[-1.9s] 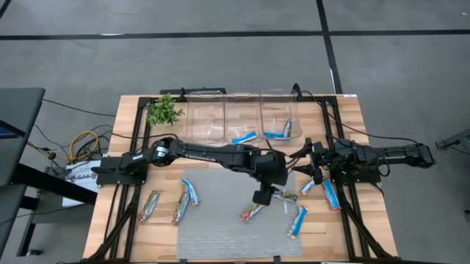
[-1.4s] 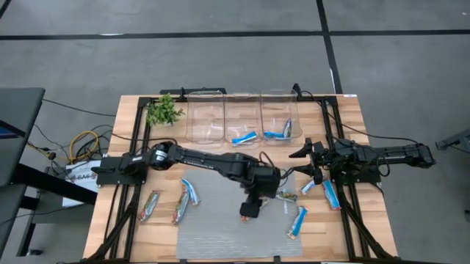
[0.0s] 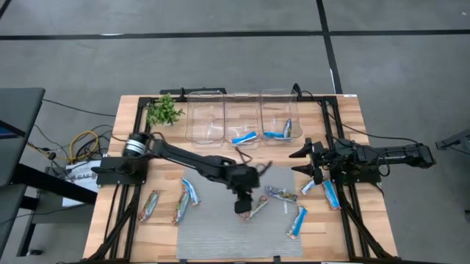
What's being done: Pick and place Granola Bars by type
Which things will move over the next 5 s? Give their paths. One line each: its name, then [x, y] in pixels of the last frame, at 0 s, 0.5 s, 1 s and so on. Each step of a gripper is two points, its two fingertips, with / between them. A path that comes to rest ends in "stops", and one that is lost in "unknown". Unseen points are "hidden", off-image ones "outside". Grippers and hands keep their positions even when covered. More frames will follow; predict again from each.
red and green granola bar: [149, 206] [149, 206] [149, 206] [149, 206] [149, 206] [149, 206] [151, 206] [154, 205] hidden [213, 183] [215, 149]
robot's left gripper: [253, 193]/[253, 201] [218, 189]/[221, 194] [174, 183]/[180, 187] [148, 190]/[154, 194] [143, 195]/[149, 199] [146, 199]/[152, 203] [150, 201]/[154, 204] [162, 200]/[164, 201] [199, 198]/[200, 199] [216, 183]/[217, 183] [220, 141]/[221, 141]

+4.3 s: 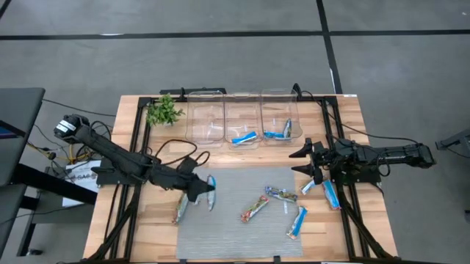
red and green granola bar: [211, 192] [217, 169] [212, 119] [211, 115] stops
robot's left gripper: [215, 187]/[215, 188] [220, 163]/[221, 163] [210, 112]/[211, 112] [206, 105]/[207, 104] [204, 108]/[208, 107] [205, 110]/[210, 109] [215, 124]/[220, 125] [221, 170]/[223, 174] [212, 195]/[214, 198] [186, 211]/[192, 212] [182, 208]/[190, 209]

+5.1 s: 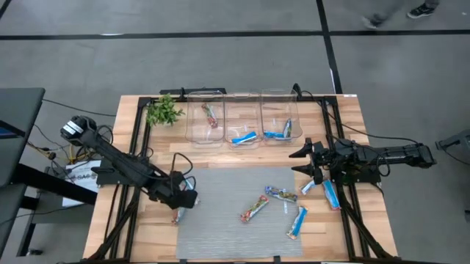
red and green granola bar: [181, 207] [181, 207] [181, 207] [181, 207] [181, 208] [185, 209] [202, 213] [221, 204] [232, 176] [222, 115] [218, 99]
robot's left gripper: [180, 203]/[188, 204] [173, 202]/[181, 204] [174, 203]/[182, 207] [174, 202]/[182, 206] [176, 203]/[183, 206] [182, 206]/[183, 207] [201, 215]/[202, 216] [229, 202]/[229, 202] [235, 180]/[235, 180] [227, 110]/[228, 109] [217, 95]/[218, 95]

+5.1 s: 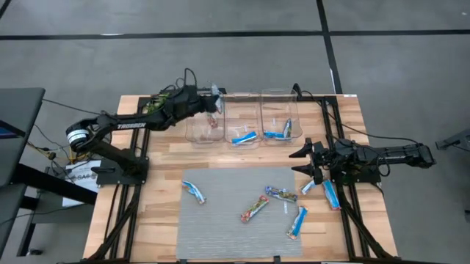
red and green granola bar: [217, 98] [213, 108] [208, 118] [209, 130] stops
blue granola bar: [194, 192] [194, 192] [194, 192] [194, 192] [194, 192] [194, 192] [194, 192] [194, 192] [194, 192] [194, 192] [208, 186]
robot's left gripper: [218, 96]/[219, 96] [212, 112]/[213, 114] [209, 117]/[211, 120] [209, 116]/[212, 121] [208, 128]/[208, 135] [196, 166]/[192, 174] [191, 177]/[186, 184] [196, 188]/[190, 194] [198, 189]/[192, 195] [196, 190]/[193, 193] [214, 194]/[213, 195]

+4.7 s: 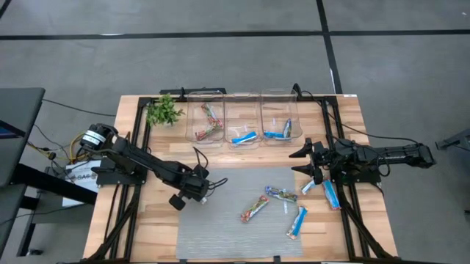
blue granola bar: [194, 192] [217, 183] [241, 173] [252, 147] [247, 117] [245, 118] [243, 118] [244, 125] stops
robot's left gripper: [197, 192]/[196, 193] [225, 191]/[224, 192] [257, 171]/[256, 174] [257, 151]/[257, 153] [246, 100]/[247, 102] [244, 103]/[245, 104] [246, 116]/[246, 118] [246, 115]/[247, 123] [253, 111]/[255, 119] [254, 166]/[250, 174] [244, 208]/[238, 216]

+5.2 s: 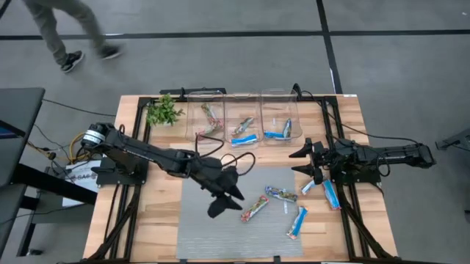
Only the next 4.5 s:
red and green granola bar: [255, 209] [255, 209] [255, 209] [255, 209] [255, 208] [255, 207] [268, 201] [298, 194] [303, 162] [280, 116]
robot's left gripper: [244, 200]/[242, 209] [250, 197]/[252, 205] [257, 201]/[260, 209] [251, 199]/[255, 207] [252, 203]/[255, 211] [253, 209]/[256, 215] [266, 209]/[266, 209] [304, 195]/[304, 196] [305, 165]/[306, 165] [286, 119]/[287, 119]

